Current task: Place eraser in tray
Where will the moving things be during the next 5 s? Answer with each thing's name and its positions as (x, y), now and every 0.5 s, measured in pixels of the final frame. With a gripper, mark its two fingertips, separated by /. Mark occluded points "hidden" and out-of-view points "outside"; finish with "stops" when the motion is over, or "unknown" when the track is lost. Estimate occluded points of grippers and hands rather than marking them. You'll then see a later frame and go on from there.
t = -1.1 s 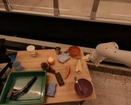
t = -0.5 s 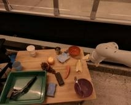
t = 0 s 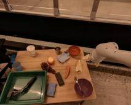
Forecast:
robot's right gripper: (84, 59)/(97, 65) (84, 59)/(97, 65) (83, 59)/(96, 64) (74, 59)/(87, 63) (62, 65)/(76, 65) (56, 68)/(69, 66) (55, 69)/(69, 67) (51, 72)/(64, 70) (51, 72)/(64, 70) (52, 74)/(65, 73) (53, 76)/(65, 75)

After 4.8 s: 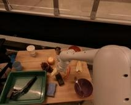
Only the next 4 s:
black rectangular eraser: (60, 79) (60, 79) (59, 77) (59, 76) (55, 72) (47, 69) (41, 70) (39, 73) (38, 76)
robot's right gripper: (53, 75)/(65, 74) (53, 77)/(61, 76) (57, 76)/(59, 76) (57, 74)/(60, 74) (56, 66)/(58, 66) (45, 63)/(47, 62) (37, 66)/(39, 65) (34, 71)/(40, 69) (32, 73)/(41, 69)

